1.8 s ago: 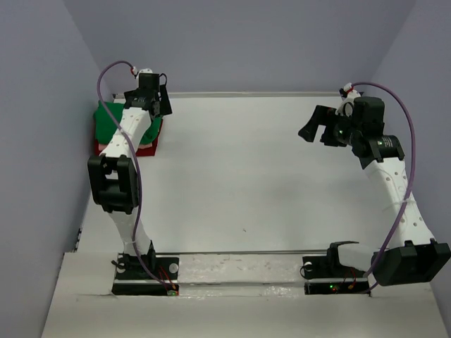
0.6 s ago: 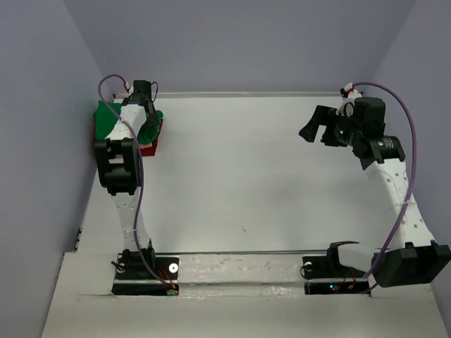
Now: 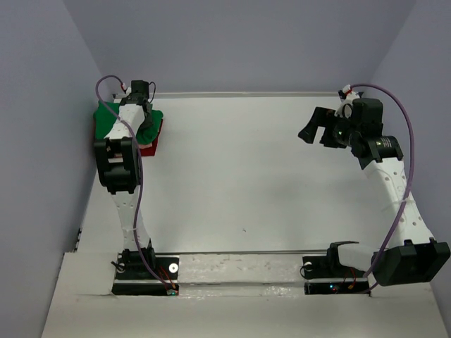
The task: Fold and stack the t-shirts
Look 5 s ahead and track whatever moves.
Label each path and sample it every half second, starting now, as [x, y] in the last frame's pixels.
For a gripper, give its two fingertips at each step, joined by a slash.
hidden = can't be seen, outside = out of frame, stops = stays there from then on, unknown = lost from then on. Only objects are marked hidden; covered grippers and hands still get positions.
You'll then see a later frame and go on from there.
green t-shirt: [128, 124] [128, 124] [173, 107] [201, 91] [181, 89] [236, 120] hidden [163, 160] [152, 143] [157, 162] [160, 160]
robot's left gripper: [136, 131]/[144, 129] [141, 128]/[141, 128] [151, 75]/[151, 75] [155, 24]/[155, 24] [215, 46]/[215, 46] [177, 44]/[177, 44] [181, 53]/[182, 53] [138, 73]/[138, 73] [127, 79]/[127, 79] [128, 84]/[128, 84] [128, 97]/[128, 97]
robot's right gripper: [299, 133]/[320, 136] [298, 137]/[319, 140] [294, 139]/[314, 143] [292, 144]/[312, 147] [293, 144]/[314, 147] [294, 144]/[315, 147] [296, 141]/[318, 144] [296, 142]/[318, 145] [308, 128]/[332, 132] [342, 117]/[342, 117] [347, 119]/[347, 119]

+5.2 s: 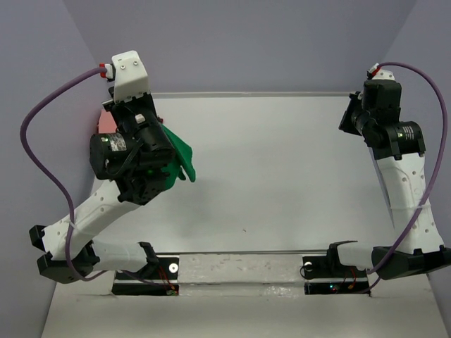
green t-shirt: [161, 155] [137, 146] [225, 163] [267, 172] stops
robot's left gripper: [122, 97]/[122, 97] [126, 104]/[126, 104] [247, 100]/[257, 103] [235, 97]/[263, 101] [184, 55]/[226, 47] [210, 138]/[237, 141] [206, 132]/[231, 131] [206, 139]/[230, 138] [198, 138]/[222, 136] [173, 129]/[195, 124] [176, 127]/[198, 122]
robot's right gripper: [347, 119]/[347, 119] [346, 119]/[346, 119] [345, 119]/[345, 119] [325, 123]/[348, 127] [320, 142]/[320, 142] [282, 178]/[295, 178] [269, 201]/[283, 201] [228, 178]/[241, 175] [231, 188]/[244, 185] [234, 183]/[246, 180] [228, 179]/[238, 176]

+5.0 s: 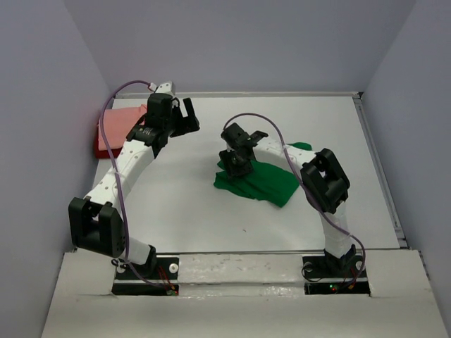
green t-shirt: [267, 172] [267, 172] [266, 168] [265, 163] [264, 159] [261, 154] [263, 156] stops
robot's left gripper: [175, 127]/[198, 122] [177, 131]/[199, 126] [174, 132]/[196, 128] [180, 138]/[201, 135] [186, 139]/[205, 138] [192, 139]/[199, 139] [210, 148]/[214, 148] [214, 153]/[225, 154] [217, 156]/[227, 157] [215, 159]/[228, 160] [219, 161]/[219, 161]
robot's right gripper: [229, 180]/[239, 177] [232, 178]/[235, 177] [236, 177]/[236, 177] [244, 138]/[244, 138] [253, 131]/[253, 131] [259, 114]/[259, 114] [280, 115]/[280, 115] [292, 113]/[292, 113] [292, 109]/[292, 109] [290, 111]/[290, 111] [287, 117]/[287, 117]

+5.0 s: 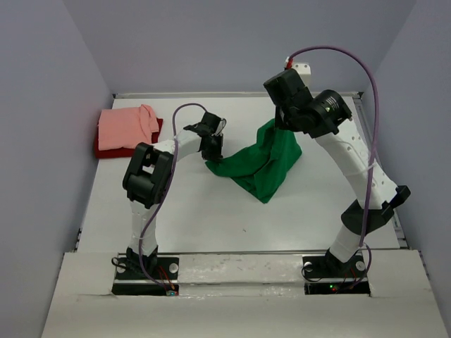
green t-shirt: [263, 159] [245, 156] [230, 155] [243, 158] [224, 146] [245, 146] [243, 152] [242, 157] [247, 157] [245, 164] [242, 168]
robot's left gripper: [219, 161]/[219, 161] [212, 126]/[212, 126] [188, 118]/[188, 118] [173, 114]/[173, 114] [137, 110]/[137, 110] [133, 123]/[133, 123] [125, 132]/[125, 132] [121, 133]/[121, 133] [128, 127]/[128, 127] [119, 138]/[119, 138] [124, 138]/[124, 138]
robot's right gripper: [287, 117]/[287, 117] [288, 134]/[288, 134] [302, 127]/[302, 127] [320, 121]/[320, 121] [352, 105]/[352, 105] [369, 103]/[369, 103] [382, 108]/[382, 108] [385, 108]/[385, 108] [391, 108]/[391, 108] [381, 120]/[381, 120] [366, 124]/[366, 124]

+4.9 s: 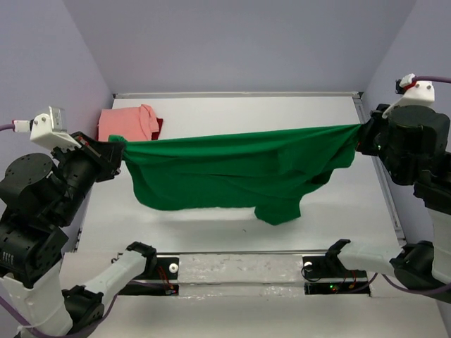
green t-shirt: [241, 170] [245, 160] [248, 164] [250, 167] [247, 165] [244, 164] [243, 160] [242, 156] [241, 152] stops
robot's left gripper: [125, 138]/[125, 138] [131, 137]/[131, 137] [129, 135]/[129, 135] [134, 140]/[134, 140] [156, 137]/[156, 137] [181, 123]/[181, 123] [187, 118]/[187, 118] [179, 113]/[179, 113] [172, 103]/[181, 100] [163, 109]/[184, 103] [164, 134]/[187, 129]
robot's right gripper: [364, 124]/[364, 124] [363, 127]/[363, 127] [370, 122]/[370, 122] [377, 130]/[377, 130] [337, 130]/[337, 130] [310, 113]/[310, 113] [300, 113]/[300, 113] [302, 103]/[302, 103] [305, 106]/[305, 106] [299, 105]/[321, 105] [302, 153]/[317, 156]

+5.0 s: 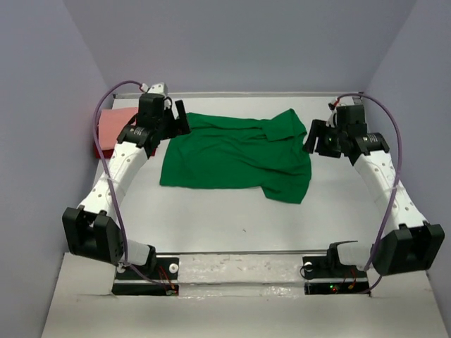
robot's left gripper: [165, 131]/[188, 126] [164, 159]/[186, 154] [153, 163]/[174, 154] [156, 169]/[176, 160] [155, 177]/[174, 167] [159, 190]/[177, 179] [161, 188]/[176, 179] [165, 185]/[171, 181] [163, 184]/[170, 180] [169, 181]/[169, 181] [170, 181]/[170, 181]
robot's right gripper: [303, 149]/[318, 151] [293, 173]/[312, 180] [287, 175]/[303, 185] [294, 174]/[309, 185] [300, 180]/[317, 192] [292, 189]/[308, 201] [292, 193]/[306, 204] [293, 196]/[306, 205] [294, 188]/[308, 197] [296, 187]/[309, 195] [292, 198]/[303, 206]

